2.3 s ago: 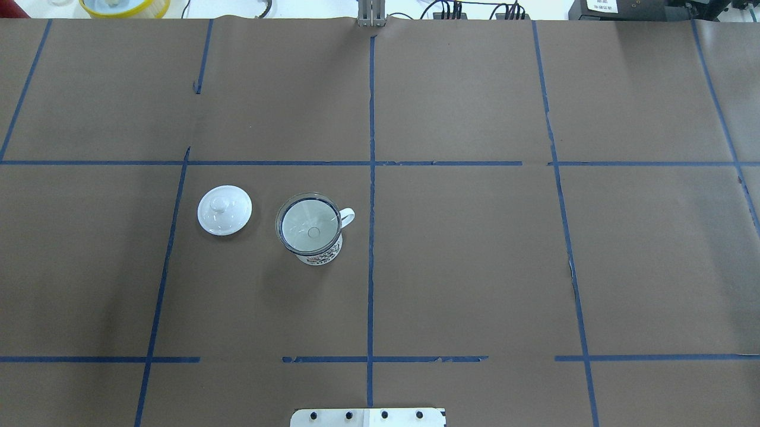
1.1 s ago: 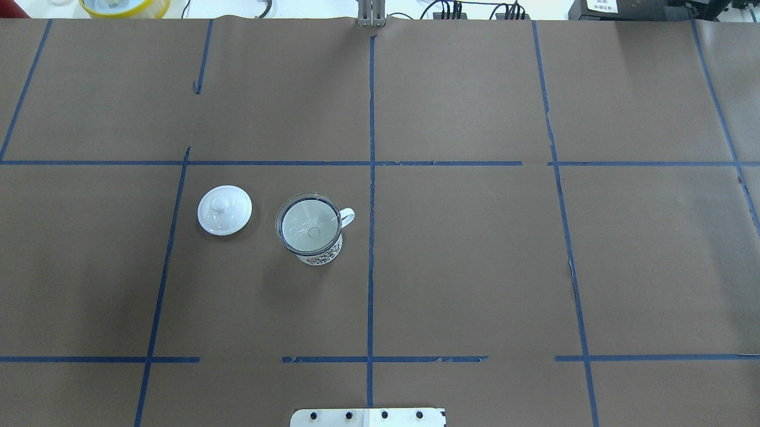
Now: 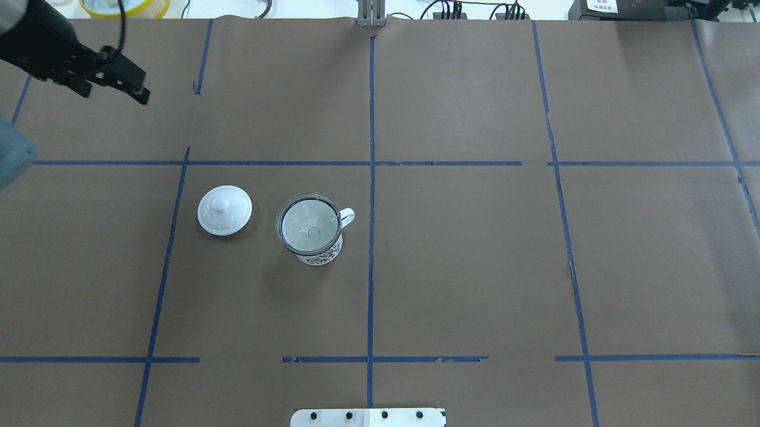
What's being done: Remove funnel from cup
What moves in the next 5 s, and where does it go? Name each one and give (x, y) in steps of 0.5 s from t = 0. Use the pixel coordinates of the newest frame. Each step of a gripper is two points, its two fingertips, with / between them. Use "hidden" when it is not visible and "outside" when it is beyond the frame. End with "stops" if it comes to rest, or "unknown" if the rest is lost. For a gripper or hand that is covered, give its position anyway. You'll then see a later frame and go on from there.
clear glass funnel: (310, 225) (310, 225) (310, 225) (310, 225) (310, 225) (309, 221) (302, 209) (282, 171) (269, 111) (253, 66) (238, 56)
robot's left gripper: (94, 93)/(147, 101) (186, 149)/(238, 157) (234, 196)/(283, 204) (253, 214)/(297, 221) (277, 219)/(293, 221) (285, 219)/(286, 219) (271, 202)/(273, 202) (246, 170)/(248, 170) (240, 98)/(242, 98) (218, 54)/(220, 54) (208, 52)/(209, 52)

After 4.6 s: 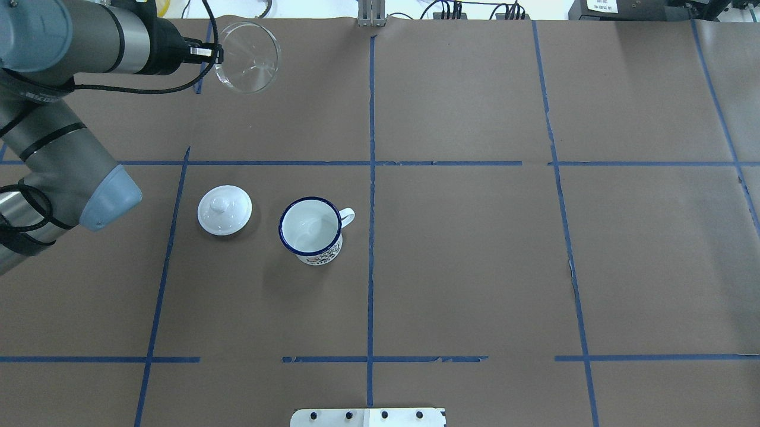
clear glass funnel: (247, 57) (237, 61) (245, 92) (244, 98) (244, 105) (246, 107) (244, 110) (239, 110) stops
robot's left gripper: (210, 47)/(212, 47) (212, 62)/(214, 62) (221, 93)/(222, 93) (218, 103)/(219, 103) (218, 106)/(220, 106) (206, 107)/(232, 105) (193, 100)/(234, 103) (164, 127)/(206, 133) (164, 145)/(208, 150) (178, 158)/(225, 164) (183, 175)/(227, 182)

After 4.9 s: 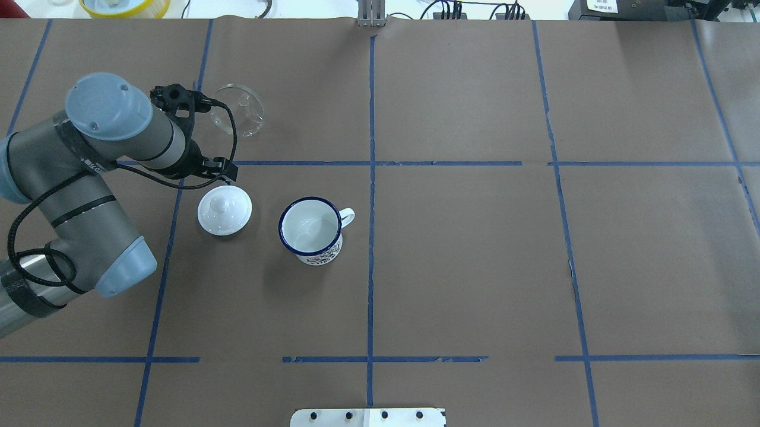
white lid with knob: (224, 210) (224, 210) (224, 210) (225, 210) (228, 210) (228, 210) (228, 210) (228, 210) (228, 210) (227, 207) (215, 191)
robot's left gripper: (183, 174)/(227, 180) (189, 189)/(232, 195) (199, 206)/(239, 213) (212, 211)/(231, 214) (215, 211)/(230, 214) (212, 208)/(231, 211) (212, 203)/(231, 207) (214, 202)/(233, 205) (215, 202)/(234, 206) (216, 202)/(233, 205) (206, 184)/(223, 187)

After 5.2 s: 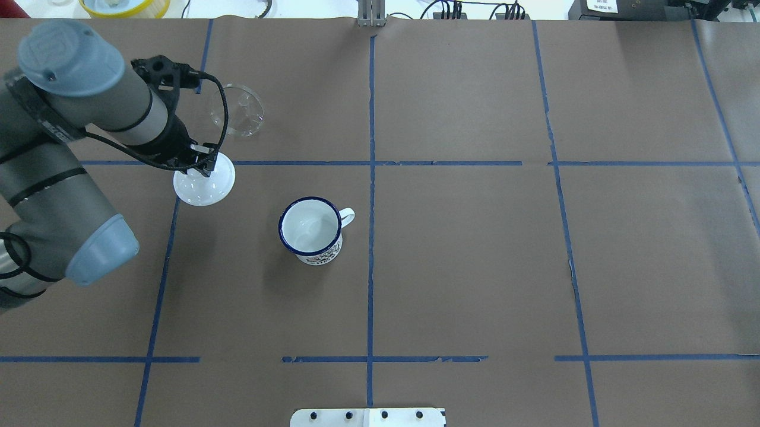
white lid with knob: (204, 178) (217, 166) (243, 180) (272, 198) (300, 215) (307, 221) stops
robot's left gripper: (191, 171)/(210, 173) (195, 153)/(216, 153) (273, 189)/(294, 187) (296, 202)/(315, 200) (294, 208)/(313, 206) (293, 210)/(312, 209) (296, 216)/(315, 214) (296, 219)/(315, 217) (296, 219)/(315, 217) (282, 218)/(327, 214) (279, 217)/(331, 213)

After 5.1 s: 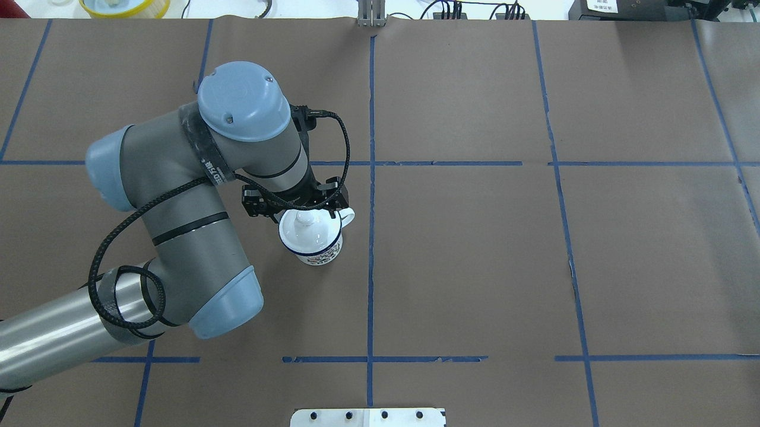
robot's left gripper: (281, 218)/(332, 214) (293, 235)/(344, 232) (300, 246)/(351, 244) (304, 248)/(354, 245) (304, 248)/(354, 246) (282, 230)/(334, 227) (220, 160)/(273, 161) (95, 93)/(146, 105) outside outside outside

